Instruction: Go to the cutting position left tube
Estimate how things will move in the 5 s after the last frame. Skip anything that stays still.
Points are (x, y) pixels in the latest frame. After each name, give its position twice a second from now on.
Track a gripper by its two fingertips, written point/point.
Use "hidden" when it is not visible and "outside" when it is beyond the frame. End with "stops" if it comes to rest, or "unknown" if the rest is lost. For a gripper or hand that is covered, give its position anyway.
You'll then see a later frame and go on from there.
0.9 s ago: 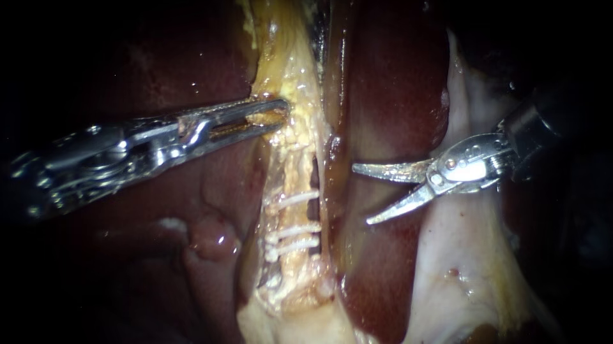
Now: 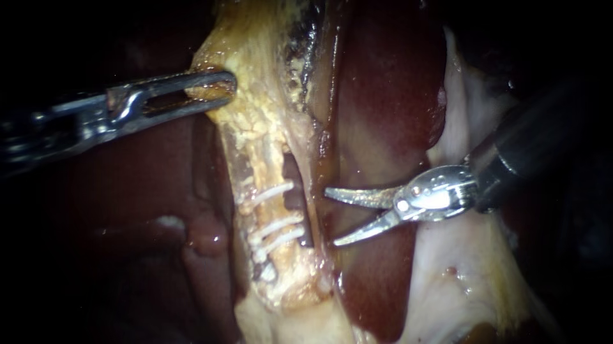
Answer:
left gripper: (236, 77)/(232, 97) (233, 81)/(230, 101) (233, 83)/(230, 103) (234, 82)/(230, 102) (234, 80)/(229, 100) (232, 79)/(227, 99) (227, 76)/(223, 96) (223, 74)/(219, 93) (221, 72)/(217, 92) (222, 72)/(218, 92) (232, 72)/(228, 93)
right gripper: (325, 192)/(334, 243) (292, 197)/(301, 243) (283, 199)/(282, 240) (266, 204)/(267, 246) (244, 211)/(250, 255) (233, 216)/(242, 261) (243, 216)/(250, 260) (253, 215)/(257, 258) (255, 213)/(260, 254) (254, 214)/(259, 256) (234, 224)/(235, 264)

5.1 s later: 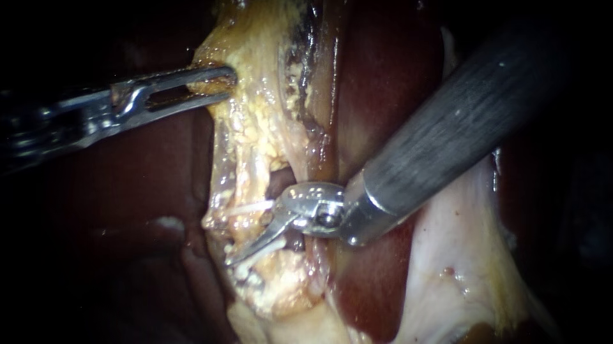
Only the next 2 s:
right gripper: (229, 226)/(228, 267) (223, 224)/(219, 261) (260, 214)/(258, 249) (248, 218)/(247, 256) (237, 223)/(236, 262)

